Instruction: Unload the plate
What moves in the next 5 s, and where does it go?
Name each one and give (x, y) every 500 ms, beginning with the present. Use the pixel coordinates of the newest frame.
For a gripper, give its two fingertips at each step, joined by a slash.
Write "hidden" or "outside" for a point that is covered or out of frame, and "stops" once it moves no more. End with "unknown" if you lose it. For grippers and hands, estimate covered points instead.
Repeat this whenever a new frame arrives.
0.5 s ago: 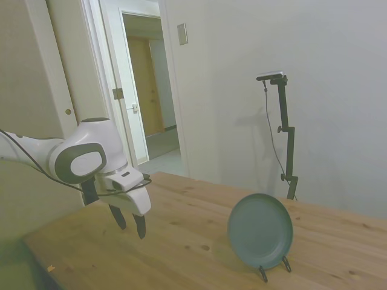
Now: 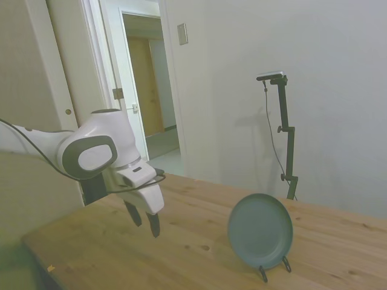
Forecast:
green plate: (260, 231) (260, 231) (260, 231) (260, 231) (260, 231) (260, 231) (260, 231) (259, 231) (263, 231) (267, 230) (255, 200)
black wire plate stand: (264, 245) (264, 245) (264, 245) (264, 245) (264, 245) (264, 245) (264, 245) (264, 245) (268, 247) (272, 251) (273, 252)
gripper: (161, 232)/(145, 222) (208, 215)/(189, 203) (236, 198)/(213, 189) (264, 200)/(241, 187) (255, 197)/(234, 183) (251, 209)/(231, 194) (249, 206)/(231, 193) (245, 203)/(235, 195) (244, 201)/(240, 199) (245, 200)/(245, 200) (239, 175)/(239, 175)

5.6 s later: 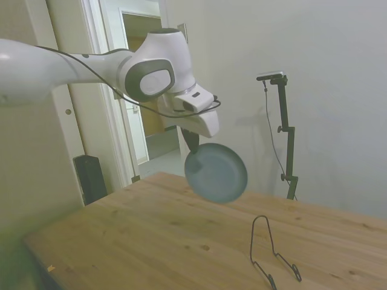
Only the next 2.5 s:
green plate: (216, 173) (200, 211) (211, 245) (213, 249) (215, 252) (216, 253)
gripper: (195, 151)/(195, 151) (180, 191)/(180, 191) (189, 224)/(189, 224) (191, 235)/(191, 235) stops

